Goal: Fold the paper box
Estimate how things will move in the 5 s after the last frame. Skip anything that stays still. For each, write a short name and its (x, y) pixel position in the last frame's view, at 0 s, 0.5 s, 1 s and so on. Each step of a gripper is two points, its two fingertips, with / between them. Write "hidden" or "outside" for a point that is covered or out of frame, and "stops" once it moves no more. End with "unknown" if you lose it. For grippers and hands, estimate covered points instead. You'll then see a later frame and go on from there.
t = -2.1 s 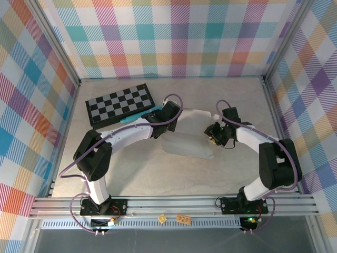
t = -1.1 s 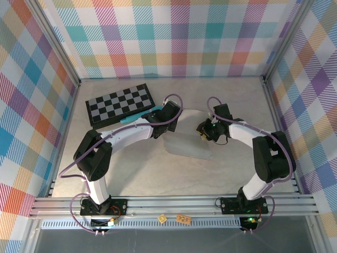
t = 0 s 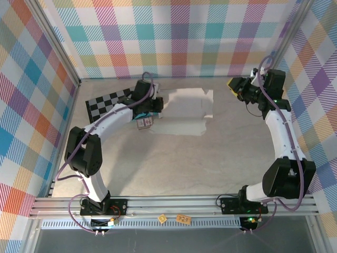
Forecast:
white paper box: (183, 111) (184, 103) (184, 98) (183, 98) (181, 98) (181, 100) (184, 104) (188, 112) (189, 127) (190, 132) (190, 131)
robot's left gripper: (161, 104)/(161, 104) (166, 100)/(166, 100) (168, 100)/(168, 100) (168, 100)/(168, 100) (167, 101)/(167, 101) (166, 103)/(166, 102) (166, 106)/(166, 106) (170, 111)/(170, 111) (171, 128)/(171, 128) (171, 135)/(171, 135) (170, 135)/(170, 135)
robot's right gripper: (227, 83)/(229, 87) (217, 89)/(218, 92) (212, 89)/(212, 91) (206, 88)/(207, 91) (200, 89)/(202, 91) (199, 93)/(203, 95) (201, 102)/(204, 102) (206, 110)/(207, 110) (208, 128)/(208, 128) (205, 134)/(207, 134) (206, 134)/(206, 134)

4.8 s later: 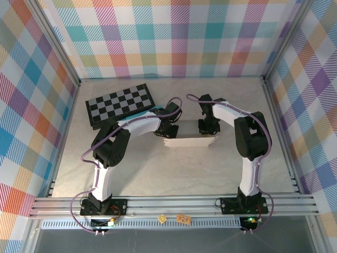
white paper box: (190, 133) (191, 126) (192, 124) (193, 121) (194, 119) (195, 119) (195, 120) (196, 122) (197, 122) (194, 122) (191, 137)
robot's left gripper: (170, 136)/(171, 136) (170, 123)/(170, 123) (169, 117)/(169, 117) (171, 114)/(171, 114) (172, 113)/(172, 113) (171, 113)/(171, 113) (171, 111)/(172, 111) (172, 112)/(173, 112) (172, 113)/(173, 113) (172, 113)/(172, 113) (174, 128)/(174, 128)
robot's right gripper: (205, 135)/(206, 135) (208, 123)/(208, 123) (210, 116)/(211, 116) (213, 114)/(214, 114) (214, 111)/(214, 111) (213, 111)/(214, 111) (211, 111)/(215, 111) (210, 110)/(217, 110) (214, 111)/(219, 111) (214, 111)/(214, 111) (212, 125)/(213, 125)

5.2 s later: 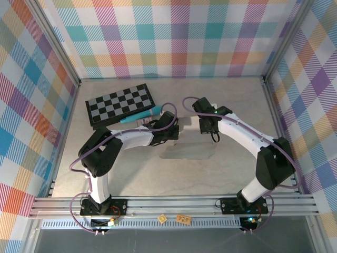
robot's left gripper: (174, 131)/(174, 131) (175, 130)/(176, 130) (173, 130)/(173, 130) (170, 131)/(173, 131) (168, 131)/(174, 131) (172, 132)/(174, 132) (172, 131)/(172, 131) (171, 131)/(172, 131) (166, 131)/(173, 131) (168, 130)/(173, 129) (169, 130)/(170, 130)

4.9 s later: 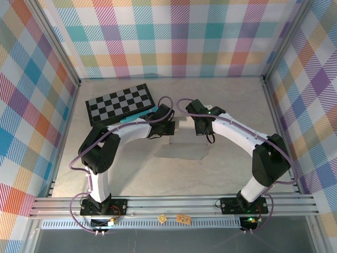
robot's left gripper: (170, 129)/(170, 129) (169, 130)/(169, 130) (164, 131)/(171, 131) (168, 134)/(171, 134) (168, 134)/(168, 134) (167, 133)/(174, 133) (168, 125)/(175, 125) (162, 113)/(169, 113) (170, 124)/(175, 124) (174, 119)/(178, 119) (176, 121)/(176, 121)
robot's right gripper: (208, 128)/(208, 128) (208, 128)/(208, 128) (209, 128)/(209, 128) (208, 129)/(208, 129) (207, 129)/(208, 129) (209, 129)/(209, 129) (212, 129)/(212, 129) (214, 131)/(215, 131) (213, 132)/(213, 132) stops

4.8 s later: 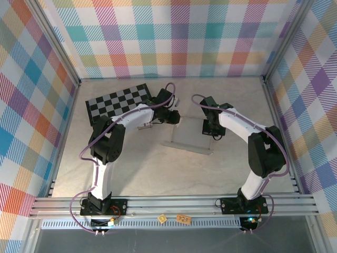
robot's left gripper: (175, 120)/(178, 120) (175, 121)/(176, 121) (173, 123)/(175, 124) (172, 123)/(174, 124) (164, 104)/(174, 103) (159, 100)/(167, 99) (162, 112)/(171, 111) (171, 123)/(179, 124) (175, 120)/(175, 120) (184, 112)/(184, 112) (181, 111)/(181, 115)
robot's right gripper: (212, 134)/(212, 134) (212, 134)/(212, 134) (211, 133)/(212, 133) (211, 133)/(212, 133) (211, 139)/(212, 139) (203, 154)/(203, 154) (199, 139)/(202, 151) (215, 113)/(222, 119) (213, 116)/(220, 121) (218, 119)/(224, 124) (213, 127)/(222, 131)

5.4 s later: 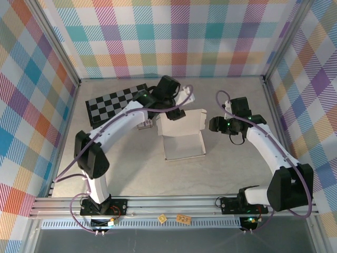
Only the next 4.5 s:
white paper box: (182, 134) (182, 134) (182, 134) (182, 134) (182, 133) (182, 130) (182, 127) (181, 123) (181, 123) (181, 126)
robot's left gripper: (176, 97)/(182, 111) (146, 121)/(155, 124) (149, 127)/(156, 130) (156, 126)/(160, 127) (158, 128)/(161, 128) (161, 124)/(162, 125) (164, 120)/(164, 120) (163, 114)/(163, 114) (163, 115)/(164, 115) (163, 118)/(163, 118)
robot's right gripper: (211, 126)/(221, 128) (203, 121)/(211, 119) (203, 127)/(209, 124) (201, 124)/(207, 121) (202, 123)/(205, 121) (202, 121)/(203, 121) (203, 118)/(204, 118) (200, 117)/(200, 117) stops

